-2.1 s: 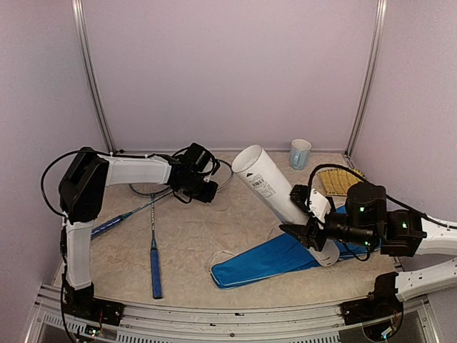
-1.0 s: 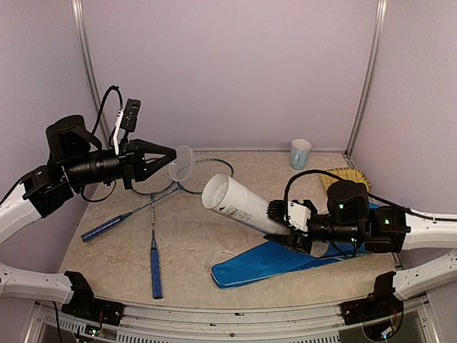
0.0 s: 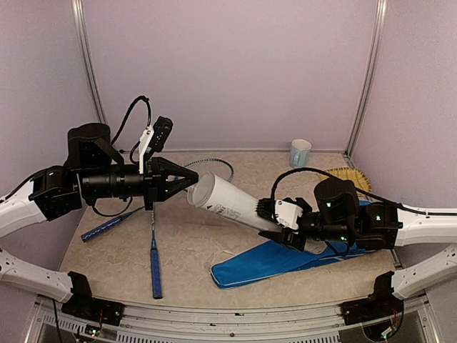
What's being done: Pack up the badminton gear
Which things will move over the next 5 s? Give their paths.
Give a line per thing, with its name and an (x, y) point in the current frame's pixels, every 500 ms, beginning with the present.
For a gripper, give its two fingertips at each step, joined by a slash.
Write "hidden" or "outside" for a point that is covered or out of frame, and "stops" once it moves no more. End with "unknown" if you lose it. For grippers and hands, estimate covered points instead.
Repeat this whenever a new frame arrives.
white shuttlecock tube: (259, 215) (260, 215) (261, 215) (263, 215) (264, 215) (262, 199) (268, 167) (275, 156) (274, 167) (278, 178) (277, 179)
clear plastic tube lid: (198, 189) (202, 188) (206, 186) (209, 184) (210, 181) (213, 153) (231, 110) (243, 106) (235, 133) (238, 154) (238, 155)
robot's left gripper: (197, 177)/(197, 178) (200, 178)/(201, 178) (205, 176)/(206, 177) (205, 169)/(214, 179) (207, 163)/(216, 175) (185, 151)/(197, 169) (163, 142)/(178, 155) (166, 157)/(181, 169) (170, 180)/(187, 191) (193, 208)/(213, 223) (234, 227)/(250, 243)
robot's right gripper: (260, 233)/(266, 212) (261, 232)/(267, 211) (261, 232)/(268, 211) (263, 233)/(270, 213) (261, 233)/(269, 214) (256, 225)/(264, 206) (267, 164)/(280, 155) (259, 163)/(271, 155) (268, 174)/(277, 165) (269, 182)/(283, 168) (270, 164)/(288, 152)

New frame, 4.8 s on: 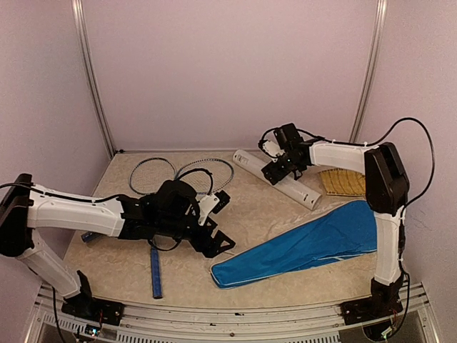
blue racket bag: (311, 244) (311, 244) (312, 245) (312, 249) (281, 191) (237, 184) (230, 223) (230, 225) (229, 226) (238, 225) (237, 227)
robot's left gripper: (216, 226)/(233, 244) (266, 222)/(281, 236) (283, 235)/(288, 241) (289, 249)/(289, 249) (270, 185)/(270, 185) (222, 178)/(223, 178) (231, 210)/(232, 210) (230, 210)/(231, 210) (217, 212)/(228, 214) (180, 204)/(194, 201) (200, 198)/(213, 192)
robot's right gripper: (267, 177)/(284, 164) (283, 166)/(304, 156) (308, 165)/(331, 159) (317, 162)/(339, 158) (325, 145)/(342, 142) (301, 149)/(314, 146) (242, 169)/(255, 168) (215, 189)/(229, 187) (221, 194)/(221, 194) (230, 193)/(230, 193) (226, 197)/(227, 197)

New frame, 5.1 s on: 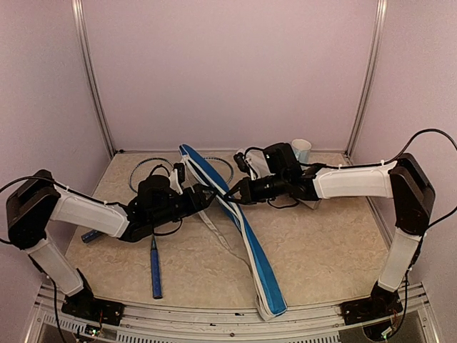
blue racket bag: (236, 228) (237, 225) (232, 224) (241, 224) (241, 224) (240, 223) (238, 222) (237, 222) (234, 221) (232, 224) (233, 217)
blue badminton racket: (163, 198) (163, 198) (163, 198) (163, 198) (163, 199) (159, 203) (157, 210) (166, 221) (170, 254) (178, 255) (191, 236)
robot's left gripper: (204, 197)/(216, 191) (199, 199)/(200, 198) (176, 197)/(187, 192) (153, 196)/(167, 195) (162, 191)/(172, 195) (166, 198)/(168, 199) (153, 188)/(154, 189) (167, 206)/(168, 206) (168, 253)/(169, 254) (184, 244)/(186, 245) (197, 209)/(199, 209)
robot's right gripper: (226, 197)/(227, 197) (238, 191)/(239, 191) (244, 187)/(245, 187) (241, 189)/(241, 189) (240, 189)/(240, 189) (240, 188)/(240, 189) (238, 185)/(239, 185) (235, 188)/(235, 188) (231, 185)/(232, 185) (220, 193)/(220, 193) (216, 196)/(216, 196)

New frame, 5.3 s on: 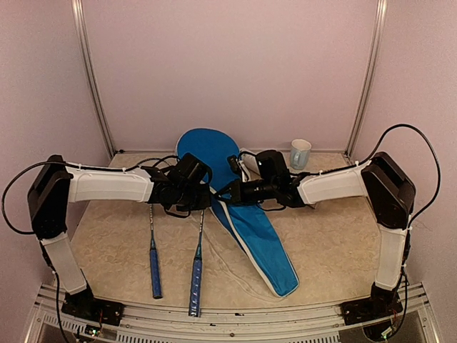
robot's left gripper: (204, 201)/(205, 201) (206, 208)/(207, 208) (208, 208)/(209, 208) (207, 208)/(208, 207) (209, 206)/(210, 206) (205, 204)/(214, 202) (193, 214)/(207, 212) (208, 215)/(222, 213) (214, 222)/(228, 216) (224, 215)/(234, 209) (230, 210)/(236, 206)
robot's right gripper: (215, 197)/(216, 197) (223, 205)/(231, 206) (230, 241)/(240, 232) (252, 256)/(262, 245) (261, 245)/(262, 245) (257, 246)/(258, 246) (250, 248)/(252, 247) (250, 248)/(254, 246) (249, 243)/(259, 238) (249, 245)/(262, 238) (243, 246)/(258, 236)

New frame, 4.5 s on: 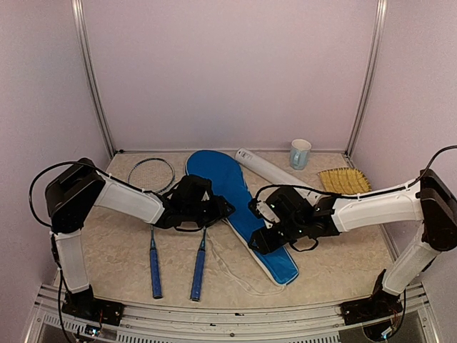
blue racket bag: (239, 213) (241, 212) (243, 211) (243, 211) (243, 211) (244, 211) (247, 211) (250, 212) (248, 212) (238, 218) (229, 221)
blue badminton racket: (205, 224) (209, 226) (212, 226) (212, 227) (212, 227) (213, 227) (218, 228) (222, 229) (223, 229) (219, 230) (212, 231)
robot's left gripper: (223, 216)/(234, 210) (230, 210)/(236, 207) (230, 207)/(234, 204) (224, 204)/(229, 201) (221, 215)/(232, 208) (227, 217)/(238, 210) (237, 211)/(245, 205) (242, 211)/(244, 208) (239, 211)/(243, 208) (198, 234)/(211, 231) (198, 271)/(212, 271)
robot's right gripper: (250, 245)/(262, 238) (243, 247)/(258, 237) (257, 240)/(261, 238) (251, 240)/(263, 233) (250, 246)/(264, 237) (254, 249)/(268, 238) (255, 248)/(269, 238) (263, 238)/(274, 230) (267, 235)/(268, 235) (246, 243)/(246, 242) (231, 252)/(232, 252)

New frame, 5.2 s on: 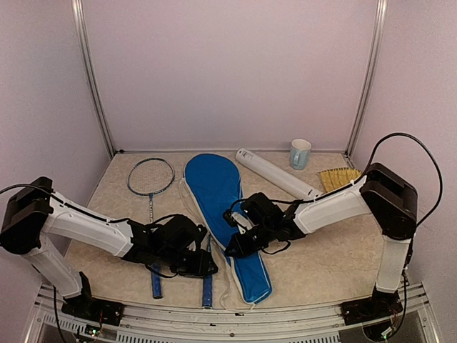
blue racket bag: (226, 222) (224, 220) (227, 222) (228, 222) (228, 222) (229, 221) (231, 219) (232, 219) (228, 218) (224, 217) (218, 208)
blue badminton racket: (210, 231) (211, 231) (212, 231) (212, 231) (213, 231) (216, 229) (222, 221) (228, 222) (226, 220) (224, 220) (219, 212)
robot's left gripper: (204, 270)/(217, 270) (211, 260)/(215, 260) (193, 274)/(204, 285) (198, 295)/(205, 311) (212, 298)/(217, 310) (216, 297)/(219, 305) (225, 281)/(229, 289) (235, 286)/(239, 294) (241, 283)/(245, 290) (248, 277)/(252, 286) (236, 268)/(241, 276)
robot's right gripper: (227, 253)/(227, 253) (221, 244)/(222, 244) (226, 246)/(226, 246) (230, 246)/(230, 246) (230, 248)/(230, 248) (230, 248)/(230, 248) (230, 243)/(230, 243) (229, 244)/(229, 244) (228, 239)/(228, 239) (227, 240)/(227, 240) (222, 259)/(229, 262)

